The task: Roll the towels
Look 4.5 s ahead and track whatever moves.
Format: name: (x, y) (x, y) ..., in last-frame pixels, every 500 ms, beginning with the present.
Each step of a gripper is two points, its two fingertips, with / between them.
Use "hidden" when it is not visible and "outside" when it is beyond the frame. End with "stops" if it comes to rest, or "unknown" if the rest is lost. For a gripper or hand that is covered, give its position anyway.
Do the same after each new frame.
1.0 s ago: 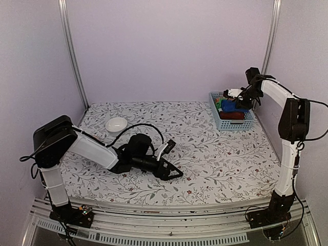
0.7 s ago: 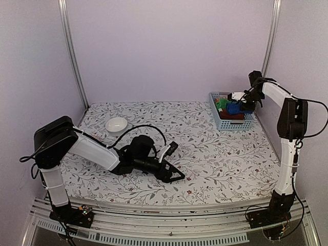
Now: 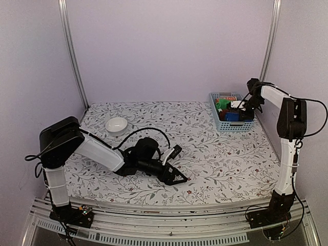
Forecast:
blue rolled towel: (239, 118) (233, 126) (236, 130) (235, 131) stops
light blue plastic basket: (231, 114) (232, 124) stops
dark red rolled towel: (232, 115) (231, 123) stops
green rolled towel: (229, 105) (230, 114) stops
orange patterned towel: (227, 100) (231, 109) stops
robot's left gripper: (179, 174)/(187, 180) (181, 177)/(188, 183) (180, 177)/(188, 183) (180, 177)/(188, 183) (181, 177)/(189, 183) (181, 177)/(189, 183) (177, 168)/(187, 176) (142, 117)/(159, 123) (115, 87)/(136, 92) (106, 93)/(127, 99)
robot's right gripper: (239, 120)/(239, 117) (236, 126)/(236, 123) (237, 131)/(237, 129) (235, 135)/(235, 132) (235, 136)/(235, 129) (238, 137)/(238, 131) (240, 129)/(241, 123) (242, 100)/(249, 93) (254, 80)/(270, 76) (253, 94)/(269, 92)

